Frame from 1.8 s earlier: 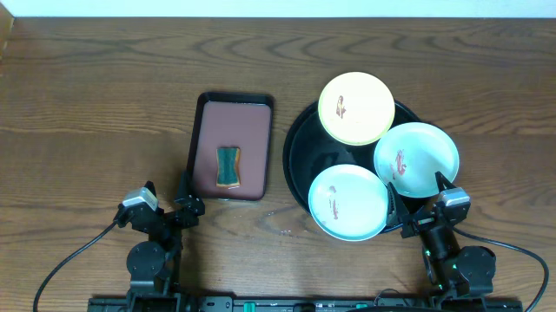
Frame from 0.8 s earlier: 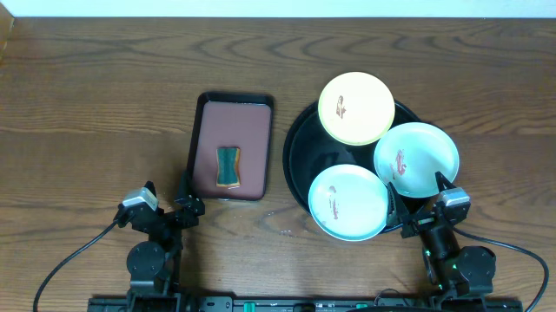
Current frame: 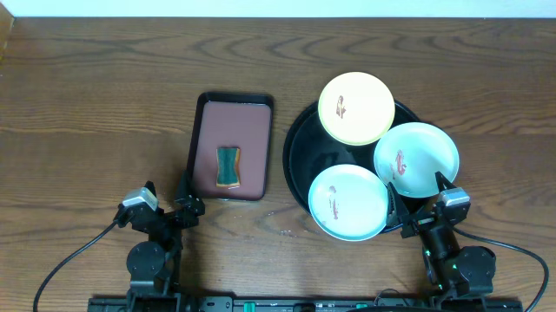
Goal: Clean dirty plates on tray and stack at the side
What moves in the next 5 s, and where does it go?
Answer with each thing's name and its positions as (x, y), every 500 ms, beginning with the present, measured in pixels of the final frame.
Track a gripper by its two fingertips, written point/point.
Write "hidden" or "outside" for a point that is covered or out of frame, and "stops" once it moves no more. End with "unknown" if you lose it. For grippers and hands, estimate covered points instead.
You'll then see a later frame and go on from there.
robot's left gripper: (152, 184)/(183, 173) (152, 184)/(183, 173) (152, 184)/(183, 173) (152, 182)/(184, 172) (149, 168)/(184, 163) (157, 128)/(195, 117) (176, 140)/(215, 128) (211, 157)/(238, 151) (229, 160)/(231, 160) (213, 158)/(233, 156) (227, 178)/(232, 177)
robot's right gripper: (391, 183)/(435, 175) (391, 183)/(435, 175) (391, 183)/(435, 175) (391, 183)/(435, 174) (402, 174)/(452, 160) (391, 117)/(436, 108) (378, 114)/(419, 112) (377, 119)/(414, 118) stops

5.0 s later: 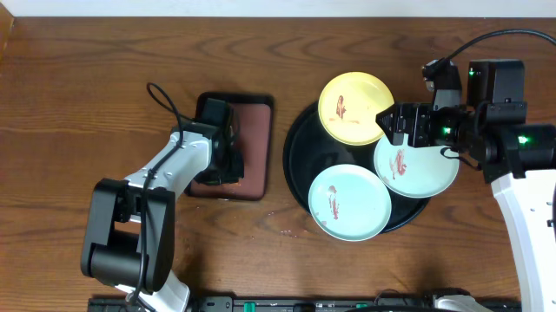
green and orange sponge: (228, 166) (230, 156) (231, 154) (231, 155) (234, 159) (234, 146) (240, 145) (259, 145) (291, 149) (314, 162) (325, 174)
light blue plate: (349, 202) (349, 202) (349, 202) (349, 202) (349, 202) (349, 202) (341, 193) (338, 182) stops
robot's left gripper: (227, 178)/(232, 177) (221, 153)/(243, 151) (232, 155)/(233, 155) (222, 156)/(240, 156) (233, 163)/(234, 163) (232, 147)/(234, 147) (239, 148)/(240, 148) (256, 149)/(257, 149) (289, 149)/(290, 149) (326, 164)/(327, 164) (318, 175)/(319, 176)
robot's right gripper: (379, 118)/(415, 117) (379, 117)/(415, 117) (379, 117)/(415, 116) (379, 117)/(415, 116) (386, 141)/(417, 143) (382, 197)/(401, 201) (379, 198)/(379, 198) (369, 179)/(381, 182) (370, 180)/(378, 180) (372, 178)/(372, 178) (372, 178)/(372, 178)

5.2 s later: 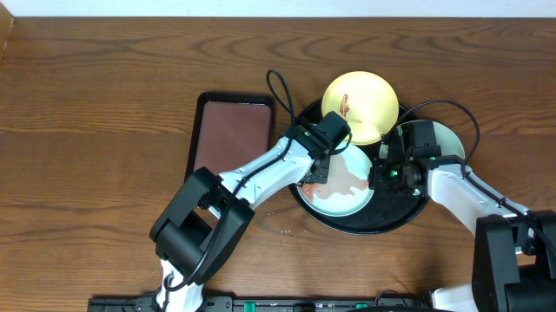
green and orange sponge: (316, 175) (331, 171) (335, 194) (327, 168) (335, 155) (317, 149) (275, 142) (234, 135) (216, 166) stops
light blue plate: (335, 179) (334, 179) (334, 178) (332, 174) (331, 173) (331, 174) (332, 174) (332, 175) (332, 176) (327, 175) (293, 114)
light blue plate: (422, 157) (422, 158) (422, 158) (423, 168) (423, 171) (423, 168) (423, 166) stops
yellow plate: (361, 107) (361, 107) (361, 107) (371, 109) (373, 109) (371, 109) (368, 109) stops
robot's left gripper: (300, 171)/(302, 171) (331, 173)/(333, 173) (335, 199)/(336, 199) (295, 166)/(297, 166) (333, 147)/(334, 148) (325, 161)/(327, 162) (292, 161)/(293, 162) (227, 137)/(228, 136) (205, 158)/(220, 154) (174, 134)/(209, 123) (171, 133)/(208, 122)
robot's right gripper: (371, 178)/(371, 178) (370, 179)/(370, 179) (370, 179)/(370, 179) (367, 180)/(367, 180) (367, 180)/(367, 180) (368, 179)/(368, 179) (368, 179)/(368, 179) (368, 180)/(368, 180) (363, 179)/(368, 180) (363, 173)/(363, 173) (332, 103)/(332, 103)

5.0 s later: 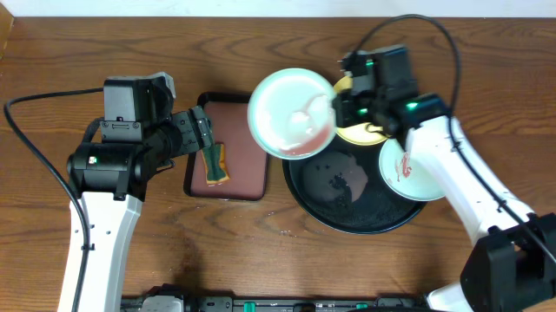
light blue plate: (293, 114) (270, 107) (248, 100) (244, 90) (246, 91) (247, 99) (253, 115) (260, 129) (360, 89) (440, 118) (508, 167)
robot's right gripper: (332, 103)/(332, 103) (280, 90)/(280, 90) (271, 84)/(271, 84) (274, 74)/(274, 74) (276, 74)/(276, 74) (277, 84)/(277, 84) (281, 92)/(281, 92) (286, 104)/(286, 104) (394, 93)/(394, 93) (554, 153)/(554, 153) (538, 199)/(538, 199)

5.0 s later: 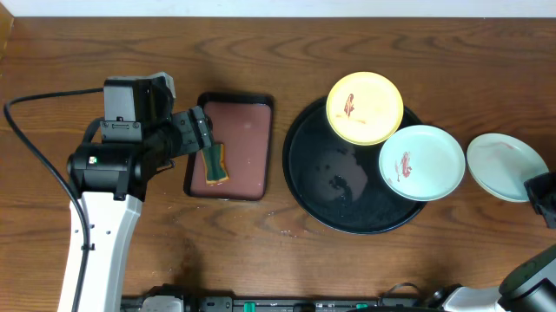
green and orange sponge: (215, 164) (215, 164) (215, 164) (215, 164) (215, 164) (215, 164) (215, 164) (215, 164) (216, 164) (220, 163) (228, 166)
light blue plate: (422, 163) (422, 163) (422, 163) (420, 161) (390, 155) (352, 178) stops
yellow plate: (365, 108) (365, 108) (365, 108) (352, 105) stops
robot's left gripper: (171, 133)/(208, 122) (171, 133)/(208, 122) (170, 133)/(208, 122) (170, 133)/(208, 122) (170, 133)/(208, 122) (171, 133)/(208, 122) (172, 131)/(209, 120) (195, 137)/(223, 131) (206, 161)/(231, 157) (221, 166)/(223, 166) (213, 152)/(235, 148)
robot's right gripper: (538, 199)/(538, 199) (524, 162)/(535, 185) (457, 152)/(478, 163) (458, 168)/(458, 168) (430, 164)/(430, 164) (381, 170)/(395, 174) (386, 166)/(394, 167) (386, 174)/(386, 174) stops

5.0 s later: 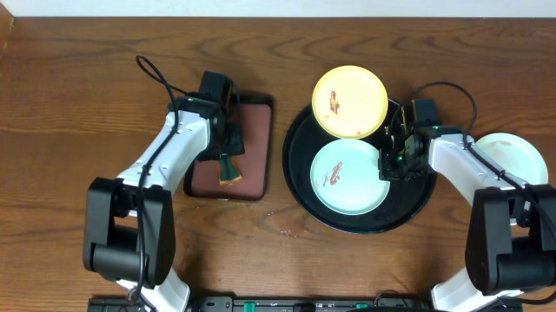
green and orange sponge: (228, 166) (229, 167) (232, 169) (230, 166) (231, 157) (233, 157) (239, 154) (308, 141) (343, 159) (333, 164) (323, 161)
robot's left gripper: (213, 152)/(235, 148) (226, 161)/(228, 161) (212, 163)/(237, 157) (233, 182)/(235, 182) (220, 162)/(239, 159) (230, 160)/(232, 160) (236, 152)/(237, 151) (325, 148)/(326, 148) (350, 168)/(351, 168) (313, 164)/(314, 164) (330, 157)/(332, 157)

